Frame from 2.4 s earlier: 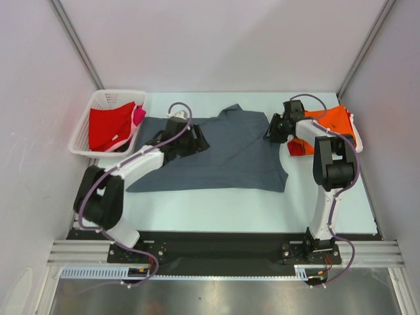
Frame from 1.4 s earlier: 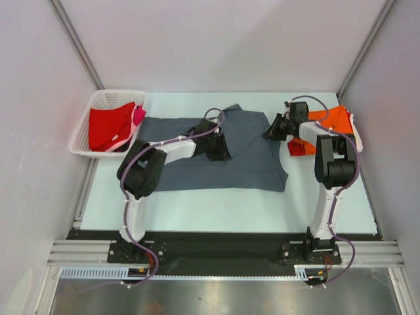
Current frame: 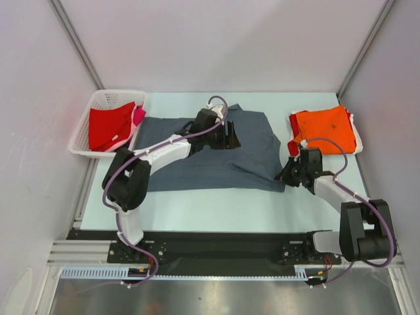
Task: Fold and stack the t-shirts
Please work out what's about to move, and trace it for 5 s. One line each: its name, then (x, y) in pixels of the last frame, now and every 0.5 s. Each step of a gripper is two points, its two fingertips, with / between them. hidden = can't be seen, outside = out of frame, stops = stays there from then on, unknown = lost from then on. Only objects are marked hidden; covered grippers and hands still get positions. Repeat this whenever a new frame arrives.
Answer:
robot's left gripper: (227, 146)/(240, 145) (234, 155)/(246, 157) (238, 156)/(247, 158) (244, 160)/(244, 160) (235, 154)/(235, 154) (231, 144)/(231, 144) (227, 144)/(227, 144) (226, 141)/(226, 141) (222, 141)/(222, 141) (214, 143)/(226, 140) (204, 140)/(219, 136)
robot's right gripper: (276, 178)/(276, 178) (276, 180)/(276, 180) (276, 180)/(276, 180) (276, 179)/(276, 179) (274, 163)/(274, 163) (270, 139)/(270, 139) (268, 134)/(268, 134) (266, 126)/(266, 126) (262, 126)/(262, 126) (257, 124)/(263, 126) (268, 144)/(271, 145)

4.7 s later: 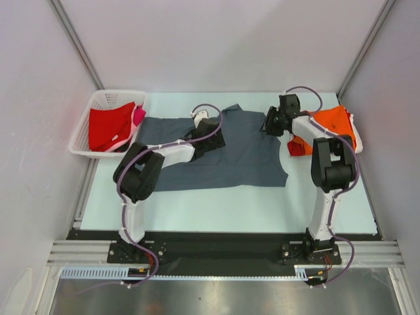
grey-blue t-shirt: (210, 150) (210, 150) (210, 150) (211, 151) (214, 152) (216, 154) (216, 154) (217, 157) stops
robot's left gripper: (208, 144)/(222, 140) (193, 144)/(208, 140) (165, 164)/(179, 158) (149, 178)/(161, 170) (144, 190)/(154, 182) (141, 200)/(145, 193) (144, 196)/(144, 196) (137, 201)/(141, 193) (138, 162)/(153, 148) (215, 93)/(233, 94) (225, 101)/(239, 105)
robot's right gripper: (261, 130)/(267, 132) (271, 164)/(273, 165) (277, 184)/(284, 188) (286, 183)/(286, 183) (295, 184)/(295, 184) (294, 187)/(294, 187) (295, 188)/(295, 188) (295, 192)/(296, 194) (285, 157)/(293, 163) (277, 133)/(283, 136) (276, 130)/(282, 134)

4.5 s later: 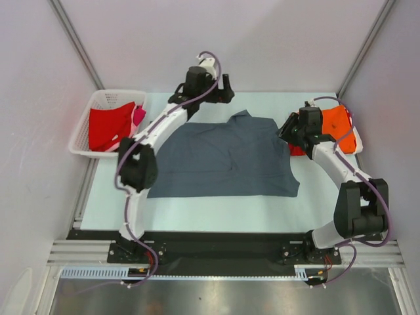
robot's left gripper: (215, 93)/(233, 94) (225, 101)/(239, 105) (230, 115)/(239, 116) (233, 116)/(233, 116) (221, 118)/(223, 118) (220, 117)/(226, 113) (226, 109)/(232, 107) (237, 110)/(247, 109) (233, 116)/(242, 115) (229, 109)/(238, 108) (226, 112)/(235, 110)
robot's right gripper: (277, 133)/(283, 136) (276, 130)/(282, 134) (273, 129)/(279, 132) (269, 118)/(274, 121) (257, 112)/(262, 114) (242, 109)/(249, 109) (252, 123)/(254, 123) (253, 131)/(260, 131) (249, 121)/(255, 121) (243, 118)/(251, 117) (245, 114)/(245, 114)

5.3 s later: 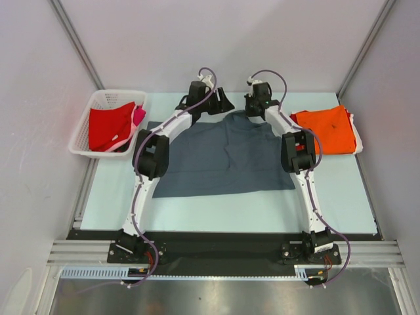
robot's left gripper: (224, 109)/(234, 107) (224, 106)/(233, 104) (224, 110)/(233, 108) (224, 111)/(233, 109) (220, 114)/(228, 111) (210, 105)/(221, 101) (180, 101)/(198, 96) (164, 114)/(182, 108) (160, 114)/(177, 108) (160, 119)/(175, 113) (155, 120)/(170, 112)
robot's right gripper: (247, 113)/(247, 113) (240, 100)/(240, 100) (237, 97)/(237, 97) (231, 93)/(232, 93) (240, 89)/(248, 89) (255, 102)/(263, 105) (253, 108)/(261, 111) (257, 112)/(257, 112) (271, 111)/(271, 111) stops

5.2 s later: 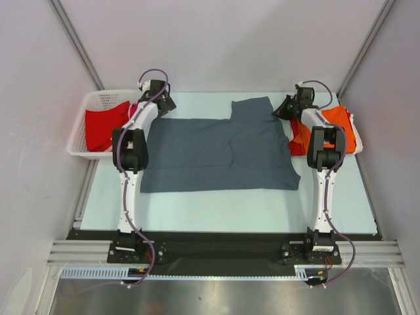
robot's left gripper: (154, 119)/(169, 110) (153, 117)/(168, 108) (164, 115)/(181, 111) (151, 111)/(160, 107) (151, 113)/(160, 109) (154, 113)/(164, 109) (157, 122)/(168, 115) (159, 120)/(160, 119) (160, 119)/(160, 119) (166, 114)/(166, 114) (160, 113)/(160, 113)

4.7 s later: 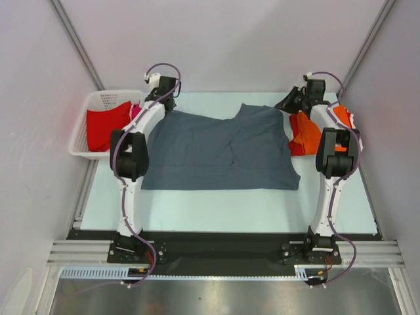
grey-blue t-shirt: (220, 150) (220, 152) (219, 156) (219, 161) (219, 163) stops
robot's left gripper: (163, 108)/(163, 108) (159, 115)/(159, 115) (156, 127)/(156, 127) (153, 129)/(153, 129) (151, 135)/(151, 135) (150, 143)/(150, 143) (146, 152)/(160, 143) (173, 141)/(189, 135) (226, 133)/(240, 132) (242, 134)/(252, 134) (247, 135)/(253, 135)
robot's right gripper: (277, 107)/(277, 107) (277, 112)/(277, 112) (279, 119)/(279, 119) (282, 131)/(282, 131) (284, 141)/(284, 141) (284, 156)/(284, 156) (276, 151)/(284, 155) (258, 135)/(267, 138) (275, 146)/(284, 150) (277, 141)/(284, 145) (279, 140)/(286, 144)

